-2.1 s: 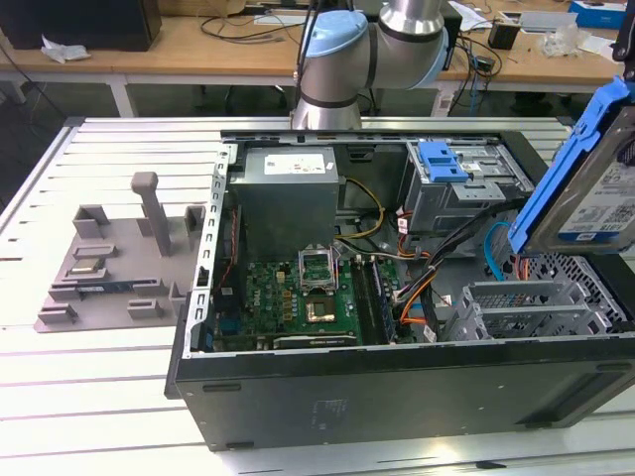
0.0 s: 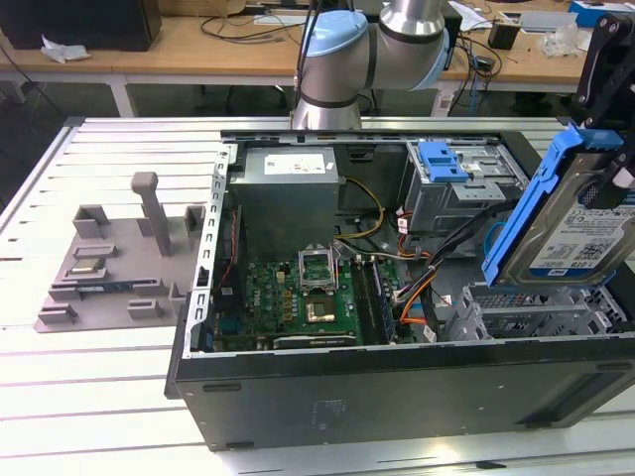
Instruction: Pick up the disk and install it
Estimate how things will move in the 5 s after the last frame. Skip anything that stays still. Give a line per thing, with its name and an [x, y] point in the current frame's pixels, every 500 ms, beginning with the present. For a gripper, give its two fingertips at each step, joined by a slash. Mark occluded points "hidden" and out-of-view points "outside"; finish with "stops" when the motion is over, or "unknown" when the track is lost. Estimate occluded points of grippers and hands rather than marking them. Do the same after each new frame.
hard drive in blue caddy: [578, 211] [575, 216] [572, 221] [569, 226] [565, 232] [561, 238] [558, 243] [555, 249] [550, 256] [545, 264] [539, 272]
gripper: [583, 182]/[601, 207] [583, 182]/[601, 207] [579, 187]/[597, 212] [574, 194]/[591, 219] [566, 203]/[582, 227] [562, 208]/[578, 233] [560, 212]/[575, 237] [555, 220]/[570, 244] [549, 229]/[564, 253] [543, 238]/[557, 262] [539, 244]/[552, 268]

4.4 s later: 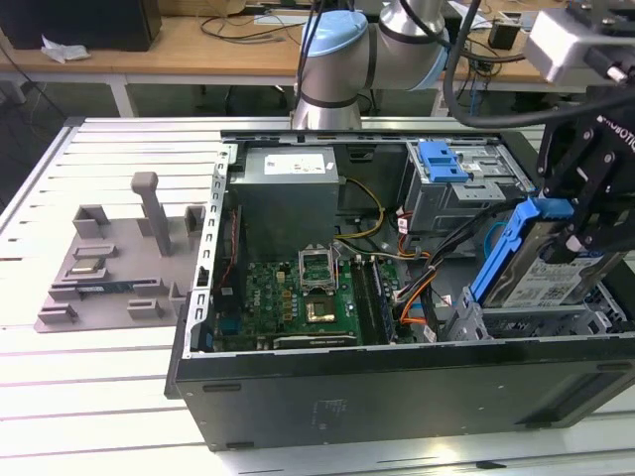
hard drive in blue caddy: [546, 263] [540, 270] [535, 278] [529, 286] [524, 294] [519, 302] [515, 311] stops
gripper: [545, 235]/[559, 259] [539, 243]/[553, 267] [536, 248]/[549, 272] [536, 248]/[549, 272] [534, 245]/[551, 275] [534, 246]/[550, 275] [539, 257]/[544, 265] [541, 260]/[542, 261] [541, 261]/[542, 261] [566, 249]/[567, 250] [558, 236]/[558, 237]

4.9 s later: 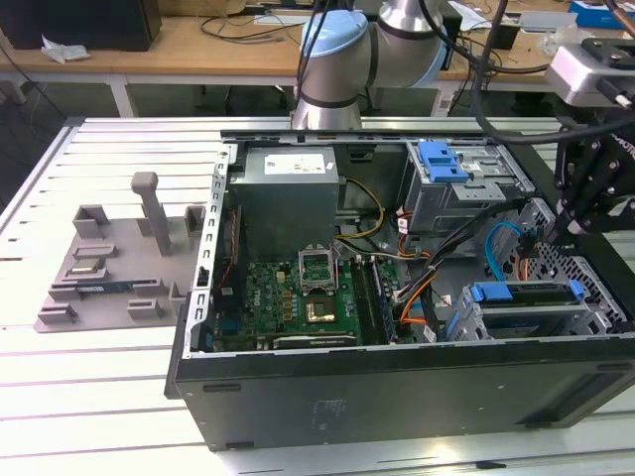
gripper: [561, 241]/[561, 242] [554, 227]/[554, 227] [553, 225]/[555, 229] [550, 220]/[559, 234] [553, 224]/[563, 237] [550, 225]/[560, 239] [548, 222]/[557, 235] [547, 230]/[556, 242] [547, 230]/[556, 242] [550, 234]/[553, 238] [548, 234]/[551, 238]

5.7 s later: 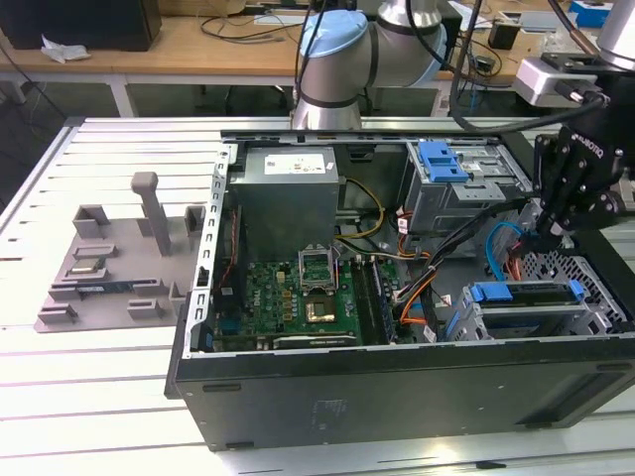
red and orange power cable: [522, 258] [525, 262] [529, 266] [529, 268] stops
gripper: [544, 243]/[547, 248] [552, 263]/[556, 268] [552, 266]/[555, 271] [551, 270]/[555, 275] [552, 273]/[556, 278] [551, 275]/[555, 280] [550, 279]/[553, 284] [548, 281]/[551, 286] [546, 279]/[553, 289] [553, 265]/[561, 275] [566, 249]/[567, 249]

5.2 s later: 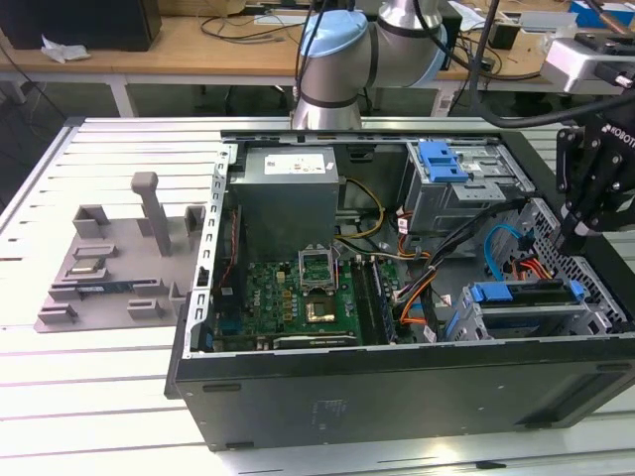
blue SATA cable: [502, 246] [502, 246] [502, 246] [502, 246] [502, 246] [503, 246] [504, 248] [505, 250] [507, 254] [508, 259] [509, 260]
gripper: [568, 247]/[568, 247] [568, 247]/[568, 247] [561, 238]/[575, 256] [549, 232]/[563, 250] [525, 235]/[538, 253] [523, 237]/[536, 256] [527, 244]/[531, 249] [528, 246]/[532, 251] [534, 260]/[537, 264] [534, 268]/[537, 272] [533, 274]/[536, 279]

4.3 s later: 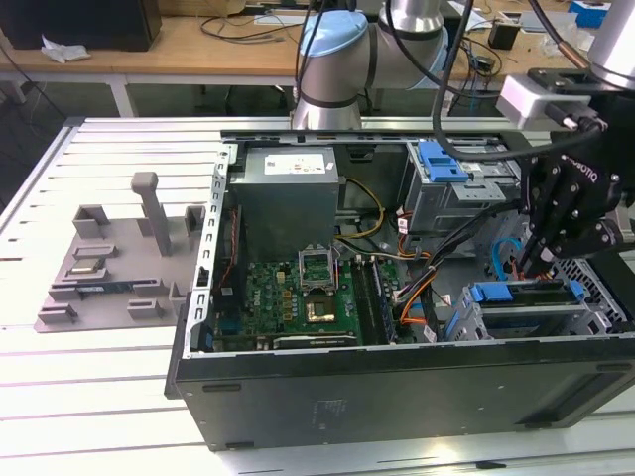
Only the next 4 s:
gripper: [534, 266]/[537, 270] [533, 272]/[536, 277] [533, 275]/[536, 279] [533, 276]/[536, 281] [531, 278]/[534, 282] [531, 279]/[534, 283] [531, 280]/[534, 285] [529, 277]/[536, 287] [539, 260]/[545, 270]

